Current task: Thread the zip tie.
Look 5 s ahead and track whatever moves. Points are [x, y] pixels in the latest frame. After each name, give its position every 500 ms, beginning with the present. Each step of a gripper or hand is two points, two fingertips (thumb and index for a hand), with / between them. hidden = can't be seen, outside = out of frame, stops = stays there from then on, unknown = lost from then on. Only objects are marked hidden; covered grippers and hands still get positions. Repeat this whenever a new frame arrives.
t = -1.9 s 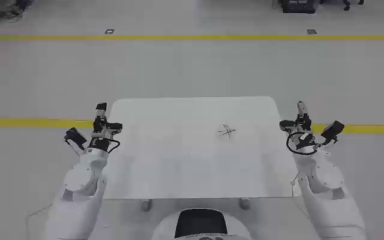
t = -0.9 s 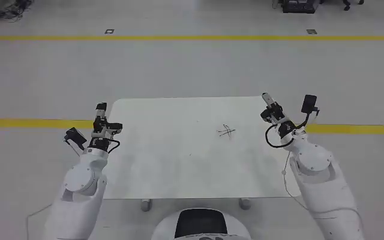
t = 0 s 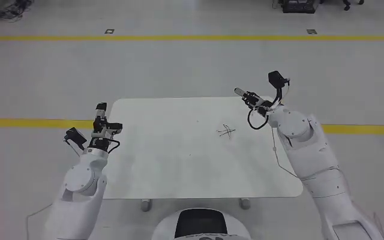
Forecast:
robot's right gripper: [235, 89]/[253, 102] [221, 95]/[246, 97] [214, 110]/[240, 111] [213, 107]/[238, 108] [216, 112]/[243, 105] [214, 126]/[240, 120] [214, 125]/[240, 118] [215, 124]/[240, 117] [213, 125]/[238, 119] [214, 128]/[237, 123] [226, 126]/[227, 125]

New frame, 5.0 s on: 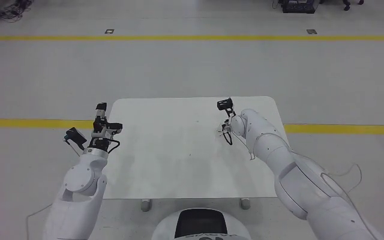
small pile of black zip ties: [227, 131] [227, 131] [227, 133] [227, 134] [227, 136] [227, 137] stops
robot's right gripper: [226, 126]/[227, 125] [227, 133]/[227, 133] [227, 138]/[227, 138] [226, 142]/[226, 142] [220, 142]/[233, 138] [225, 141]/[231, 139] [226, 142]/[232, 140] [226, 143]/[232, 142] [225, 143]/[231, 141] [226, 144]/[231, 143] [226, 146]/[232, 145]

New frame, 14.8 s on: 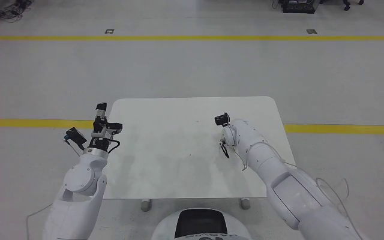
black zip tie: [229, 138] [229, 138] [229, 138] [228, 138] [228, 138] [229, 137] [233, 134] [237, 131] [236, 132] [229, 138] [227, 139]
robot's right gripper: [227, 142]/[232, 140] [227, 143]/[233, 141] [228, 144]/[233, 142] [228, 144]/[232, 143] [230, 143]/[231, 143] [230, 140]/[230, 140] [230, 135]/[230, 135] [237, 134]/[237, 134] [238, 133]/[238, 133] [229, 141]/[229, 140] [227, 142]/[227, 142]

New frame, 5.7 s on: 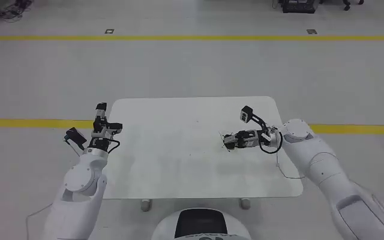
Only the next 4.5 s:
black zip tie: [224, 141] [226, 140] [229, 139] [236, 139] [236, 139] [236, 139] [236, 139] [234, 139] [232, 140] [227, 147]
robot's left gripper: [117, 126]/[103, 105] [117, 126]/[103, 105] [117, 126]/[103, 105] [117, 126]/[103, 105] [117, 126]/[103, 105] [121, 123]/[108, 102] [148, 125]/[145, 104] [173, 120]/[176, 102] [183, 119]/[188, 103] [192, 139]/[192, 127]
robot's right gripper: [223, 142]/[223, 142] [227, 146]/[227, 146] [228, 140]/[228, 141] [237, 141]/[237, 142] [237, 141]/[237, 142] [237, 141]/[237, 142] [237, 141]/[237, 142] [235, 140]/[235, 141] [234, 140]/[234, 140] [227, 149]/[227, 149]

